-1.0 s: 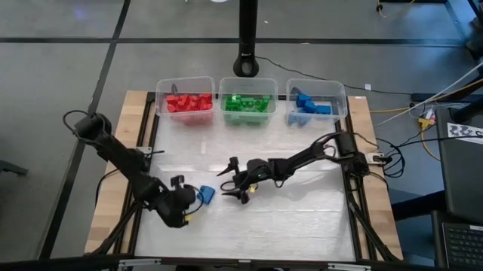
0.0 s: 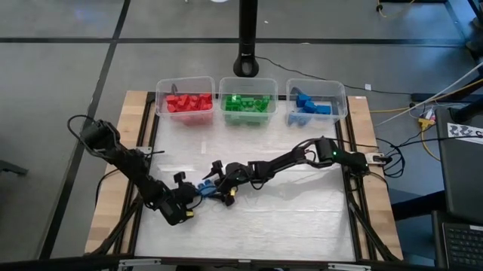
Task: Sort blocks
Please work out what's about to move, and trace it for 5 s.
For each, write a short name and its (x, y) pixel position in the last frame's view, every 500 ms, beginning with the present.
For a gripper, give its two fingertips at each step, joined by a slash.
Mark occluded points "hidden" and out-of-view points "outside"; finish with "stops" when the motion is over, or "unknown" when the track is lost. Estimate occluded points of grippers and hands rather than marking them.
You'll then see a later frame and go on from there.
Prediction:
blue block: (207, 189) (207, 188) (209, 189) (212, 188) (222, 181) hidden hidden hidden hidden (322, 105) (322, 105)
robot's left gripper: (200, 192)/(200, 193) (201, 189)/(201, 189) (201, 189)/(201, 189) (201, 194)/(201, 194) (201, 195)/(201, 195) (201, 195)/(201, 195) (201, 195)/(201, 195) (202, 193)/(202, 193) (211, 185)/(211, 185) (220, 166)/(220, 166) (205, 148)/(205, 149)
robot's right gripper: (207, 196)/(202, 179) (204, 199)/(199, 182) (204, 198)/(200, 186) (207, 195)/(202, 183) (218, 188)/(212, 176) (243, 159)/(238, 146) (290, 110)/(293, 96) (307, 106)/(314, 90) (285, 121)/(288, 103) (274, 152)/(273, 146) (282, 151)/(282, 150)

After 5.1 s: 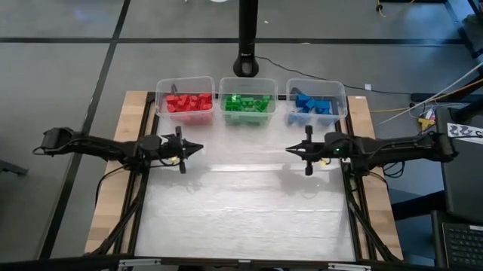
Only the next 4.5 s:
robot's left gripper: (204, 147)/(204, 147) (202, 144)/(202, 144) (199, 143)/(199, 143) (197, 145)/(197, 145) (191, 141)/(191, 141) stops
robot's right gripper: (285, 151)/(285, 150) (298, 149)/(299, 148) (304, 150)/(304, 149) stops

